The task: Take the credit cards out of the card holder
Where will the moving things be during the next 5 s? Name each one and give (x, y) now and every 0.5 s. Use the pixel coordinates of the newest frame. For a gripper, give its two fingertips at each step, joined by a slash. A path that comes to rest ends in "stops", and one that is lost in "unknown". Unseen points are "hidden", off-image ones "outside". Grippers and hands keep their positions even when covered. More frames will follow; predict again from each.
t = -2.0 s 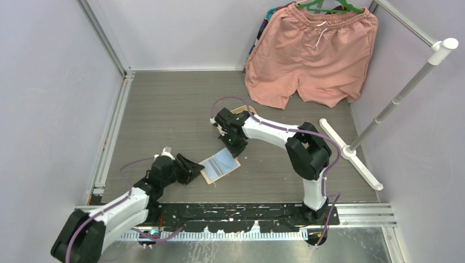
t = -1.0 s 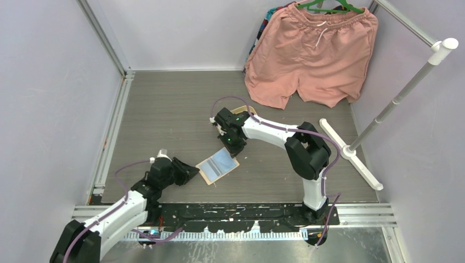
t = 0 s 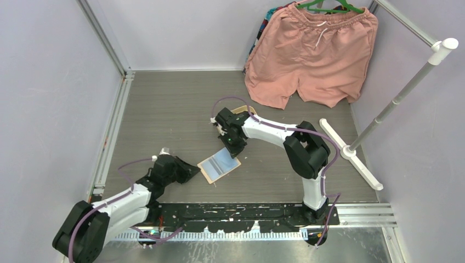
tan card holder with blue sleeves: (219, 166) (221, 165) (221, 164) (223, 162) (224, 162) (224, 162) (224, 161) (226, 156) (232, 152) stops
grey card with black stripe: (212, 169) (213, 168) (213, 167) (215, 165) (216, 165) (216, 165) (217, 164) (219, 160) (225, 155) stops
robot's left gripper: (198, 169)/(199, 169) (201, 165)/(201, 165) (201, 163)/(201, 163) (203, 160)/(203, 160) (203, 160)/(203, 160) (203, 160)/(203, 160) (204, 160)/(204, 160) (204, 160)/(204, 160) (205, 159)/(205, 159) (219, 155)/(221, 151) (218, 157)/(219, 154)
robot's right gripper: (233, 157)/(233, 157) (234, 160)/(234, 160) (228, 162)/(236, 159) (211, 161)/(224, 151) (211, 165)/(224, 155) (210, 168)/(224, 158) (213, 167)/(227, 157) (217, 164)/(232, 156) (224, 158)/(239, 152) stops

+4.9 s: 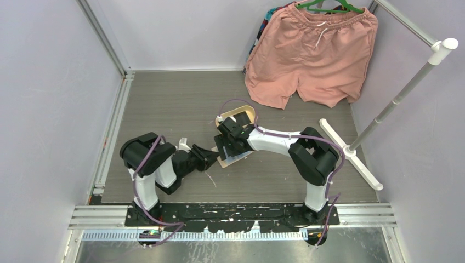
robot's right gripper: (224, 158)/(238, 152) (223, 158)/(238, 153) (225, 155)/(240, 151) (244, 142)/(260, 137) (226, 141)/(240, 137) (220, 158)/(233, 155) (218, 148)/(230, 147) (218, 146)/(228, 145) (223, 151)/(232, 150) (220, 147)/(226, 149) (222, 152)/(227, 155)

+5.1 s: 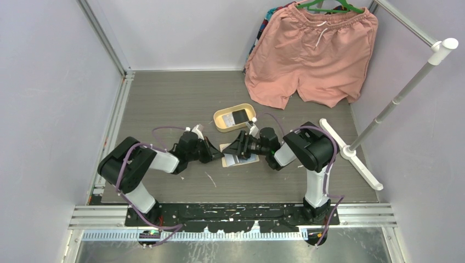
robot's right gripper: (222, 153)/(227, 156) (225, 164)/(229, 167) (234, 167)/(240, 170) (236, 168)/(243, 171) (238, 156)/(246, 160) (235, 153)/(243, 156) (236, 151)/(243, 155) (233, 145)/(240, 149) (233, 148)/(241, 152) (231, 147)/(238, 152) (230, 144)/(235, 150)

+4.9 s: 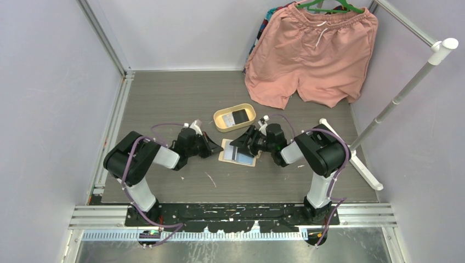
tan card holder with blue sleeves: (238, 153) (236, 152) (232, 151) (229, 150) (228, 151) (229, 152) (229, 152) (231, 150) stops
grey card with black stripe: (231, 151) (229, 150) (225, 148) (222, 146) (221, 147) (222, 147) (223, 148) (224, 147) (225, 145) (226, 145) (229, 145)
robot's left gripper: (221, 152)/(221, 152) (220, 150)/(220, 150) (217, 147)/(217, 147) stops
robot's right gripper: (230, 144)/(235, 150) (227, 143)/(232, 148) (222, 143)/(228, 149) (220, 140)/(225, 146) (215, 145)/(221, 151) (212, 147)/(217, 152) (215, 148)/(221, 153) (217, 144)/(223, 150) (216, 140)/(222, 147) (217, 140)/(223, 147) (224, 141)/(230, 147)

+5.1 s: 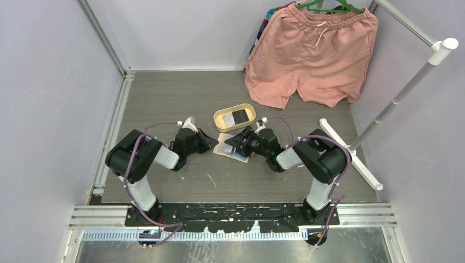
tan card holder with blue sleeves: (232, 147) (233, 147) (233, 147) (234, 148) (235, 148) (235, 148) (235, 148) (236, 149) (236, 150) (235, 160) (235, 165)
grey card with black stripe: (230, 145) (232, 144) (234, 143) (230, 133) (220, 113) (225, 118) stops
robot's left gripper: (217, 146)/(217, 146) (217, 146)/(217, 146) (217, 146)/(217, 146) (217, 146)/(217, 146) (217, 146)/(217, 146) (218, 146)/(218, 146) (218, 147)/(218, 147) (219, 147)/(219, 147) (219, 146)/(219, 146) (217, 156)/(217, 156) (217, 159)/(217, 159)
robot's right gripper: (225, 142)/(230, 147) (234, 148)/(235, 150) (236, 152)/(236, 152) (236, 134)/(236, 134) (223, 118)/(223, 118) (229, 123)/(229, 123) (231, 123)/(231, 123) (230, 122)/(234, 123) (235, 116)/(242, 118) (224, 137)/(236, 137) (214, 148)/(226, 146)

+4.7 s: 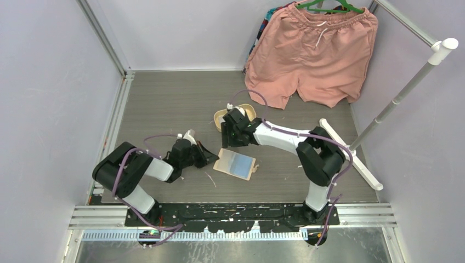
tan card holder with blue sleeves: (235, 164) (235, 165) (235, 166) (235, 167) (236, 170) (234, 166) (227, 162) (229, 158) (230, 156) stops
robot's left gripper: (217, 159)/(217, 159) (217, 160)/(217, 160) (217, 160)/(217, 160) (218, 159)/(218, 159) (219, 159)/(219, 159) (216, 157)/(216, 157) (208, 157)/(208, 157) (210, 155)/(210, 155) (213, 153)/(213, 153) stops
robot's right gripper: (223, 146)/(235, 145) (215, 152)/(228, 149) (220, 154)/(232, 151) (222, 155)/(234, 151) (230, 160)/(243, 156) (244, 171)/(256, 165) (230, 156)/(249, 152) (212, 162)/(223, 165) (221, 157)/(231, 160) (220, 149)/(229, 154) (222, 151)/(225, 153)

